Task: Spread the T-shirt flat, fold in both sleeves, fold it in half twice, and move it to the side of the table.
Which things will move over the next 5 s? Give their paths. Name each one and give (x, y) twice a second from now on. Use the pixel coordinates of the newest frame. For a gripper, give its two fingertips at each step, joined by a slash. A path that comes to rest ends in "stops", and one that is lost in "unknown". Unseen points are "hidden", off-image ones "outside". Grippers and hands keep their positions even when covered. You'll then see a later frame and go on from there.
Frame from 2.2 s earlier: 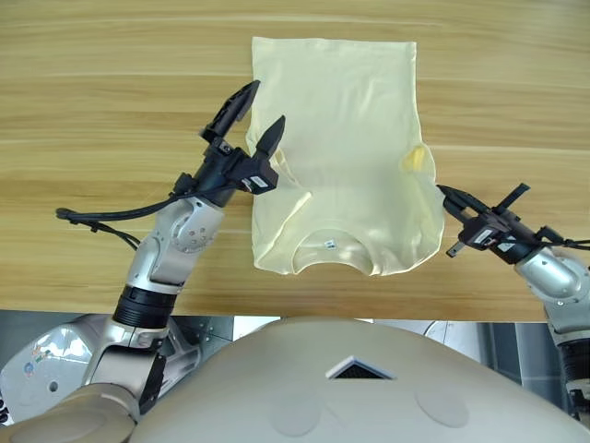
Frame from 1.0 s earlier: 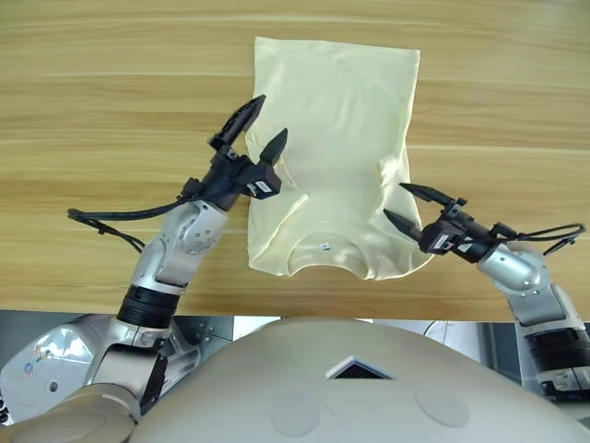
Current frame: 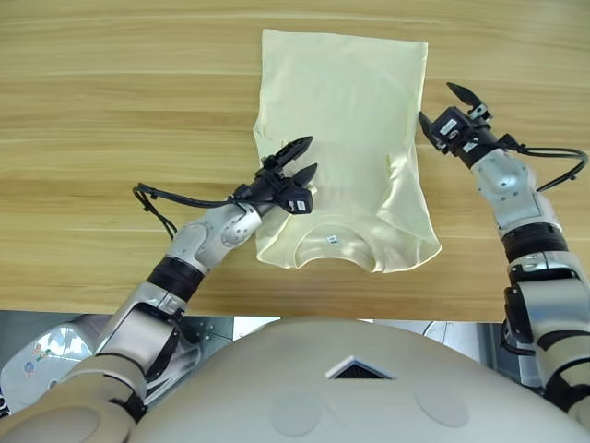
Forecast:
pale yellow T-shirt: (341, 151) (344, 156) (347, 161) (349, 163) (349, 163) (350, 163) (347, 160) stops
left gripper: (313, 137)/(317, 163) (317, 143)/(322, 170) (322, 149)/(326, 176) (325, 153)/(329, 180) (325, 153)/(329, 180) (325, 153)/(329, 180) (282, 92)/(303, 127) (239, 155)/(254, 187) (249, 231)/(250, 257) (280, 244)/(278, 269) (284, 234)/(280, 260)
right gripper: (447, 82)/(419, 112) (445, 103)/(415, 129) (442, 123)/(410, 147) (443, 138)/(410, 159) (450, 142)/(417, 162) (457, 147)/(424, 165) (480, 126)/(439, 152) (481, 182)/(453, 209) (461, 228)/(447, 256) (443, 227)/(433, 258) (430, 225)/(426, 258)

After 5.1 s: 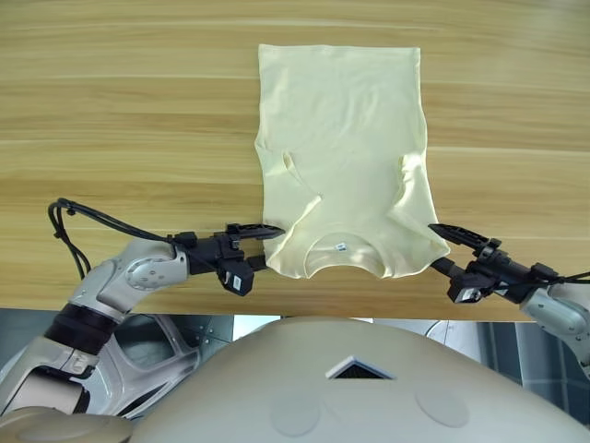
pale yellow T-shirt: (345, 161) (345, 161) (345, 161) (343, 173) (336, 155) (338, 126) (338, 115) (336, 113) (335, 111) (338, 134) (346, 160)
left gripper: (285, 232)/(280, 258) (283, 248)/(279, 255) (283, 248)/(279, 253) (273, 258)/(270, 263) (261, 174)/(260, 185) (265, 91)/(266, 106) (262, 61)/(265, 76) (249, 41)/(272, 60) (159, 9)/(212, 35) (134, 16)/(192, 25) (172, 44)/(222, 61)
right gripper: (428, 225)/(424, 258) (436, 222)/(435, 252) (426, 236)/(429, 246) (417, 258)/(422, 269) (423, 202)/(428, 219) (420, 78)/(419, 98) (412, 66)/(409, 84) (425, 46)/(398, 66) (452, 30)/(412, 48) (342, 119)/(332, 144) (383, 133)/(367, 155)

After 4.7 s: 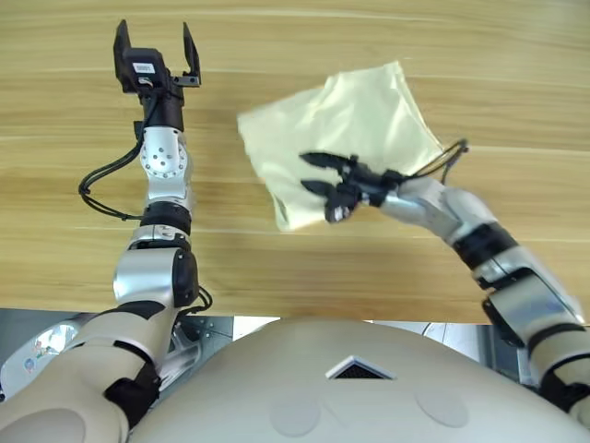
pale yellow T-shirt: (339, 144) (351, 171) (360, 192) (360, 192) (360, 192) (359, 191) (359, 188) (358, 185) stops
left gripper: (124, 19)/(184, 21) (205, 60)/(246, 88) (271, 93)/(297, 141) (275, 95)/(300, 142) (278, 96)/(303, 142) (282, 99)/(306, 144) (288, 108)/(307, 153) (294, 118)/(308, 162) (298, 124)/(309, 168) stops
right gripper: (299, 155)/(301, 182) (438, 119)/(411, 137) (539, 87)/(490, 100) (483, 73)/(444, 95) (427, 60)/(398, 90) (383, 50)/(361, 87) (383, 58)/(362, 93) (383, 66)/(363, 98) (383, 70)/(364, 101) (385, 67)/(366, 98) (378, 48)/(356, 83)

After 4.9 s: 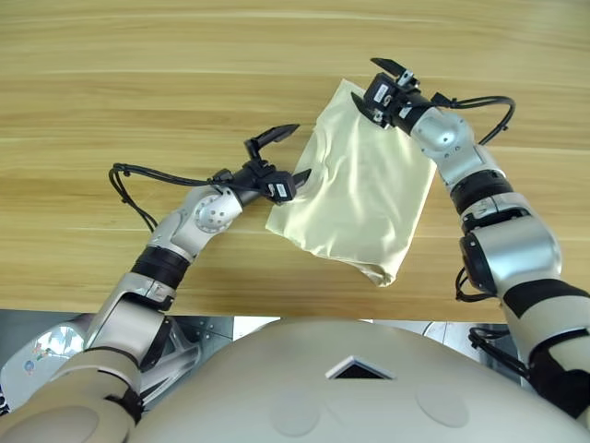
pale yellow T-shirt: (356, 183) (353, 185) (341, 183) (324, 166) (304, 174) (299, 175) (298, 174) (298, 174) (298, 174) (310, 176) (316, 177)
left gripper: (300, 125)/(312, 169) (296, 121)/(319, 168) (286, 125)/(319, 173) (272, 150)/(293, 191) (247, 146)/(287, 190) (203, 129)/(249, 167) (153, 109)/(202, 140) (167, 107)/(214, 139) (178, 106)/(223, 138) (180, 104)/(225, 137) (177, 101)/(222, 141)
right gripper: (371, 59)/(351, 91) (417, 61)/(386, 95) (440, 130)/(406, 155) (402, 174)/(377, 199) (389, 170)/(366, 196) (382, 182)/(362, 209) (376, 199)/(360, 225) (367, 192)/(351, 220) (351, 198)/(340, 225) (374, 186)/(356, 216) (411, 167)/(381, 200)

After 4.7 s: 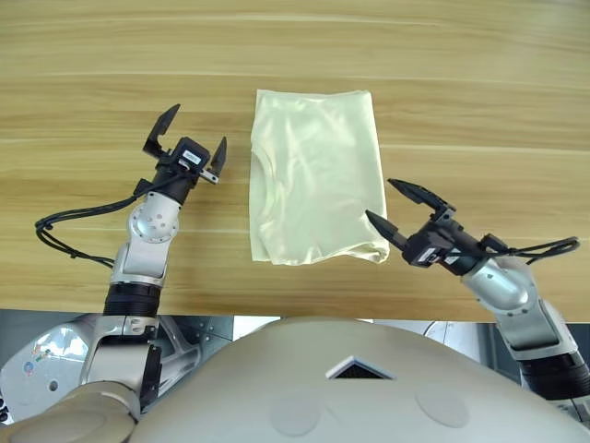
pale yellow T-shirt: (316, 176) (315, 178) (314, 179) (314, 180) (314, 180) (315, 179) (315, 177) (315, 175) (316, 180) (319, 193) (319, 179)
left gripper: (180, 103)/(225, 137) (175, 99)/(220, 143) (186, 121)/(222, 172) (250, 221)/(249, 263) (272, 219)/(266, 255) (277, 237)/(272, 251) (275, 236)/(271, 243) (275, 234)/(271, 241) (276, 240)/(272, 247) (278, 255)/(274, 264) (275, 203)/(274, 214)
right gripper: (387, 179)/(365, 210) (428, 159)/(392, 192) (450, 163)/(411, 195) (407, 239)/(396, 263) (381, 232)/(375, 258) (373, 239)/(371, 265) (374, 241)/(371, 267) (369, 235)/(367, 258) (371, 243)/(371, 257) (383, 255)/(384, 266) (380, 198)/(380, 207)

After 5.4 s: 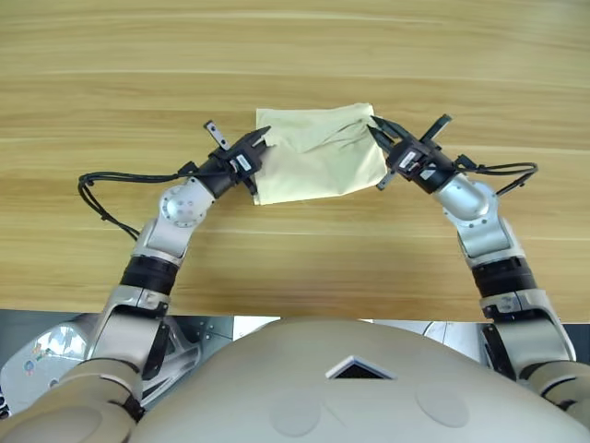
pale yellow T-shirt: (319, 152) (313, 137) (308, 125) (306, 120) (304, 117) (301, 116) (355, 97) (550, 151) (588, 163) stops
left gripper: (271, 126)/(272, 138) (229, 89)/(248, 104) (205, 60)/(236, 79) (256, 70)/(276, 98) (216, 53)/(243, 73) (116, 18)/(163, 19) (111, 38)/(155, 29) (62, 89)/(105, 72) (73, 68)/(119, 55) (208, 85)/(245, 90) (235, 110)/(270, 115)
right gripper: (371, 115)/(367, 125) (397, 78)/(378, 97) (415, 56)/(384, 83) (400, 96)/(370, 121) (370, 89)/(342, 117) (331, 51)/(305, 85) (389, 55)/(357, 80) outside (426, 0)/(372, 0) (391, 64)/(352, 72) (392, 95)/(356, 102)

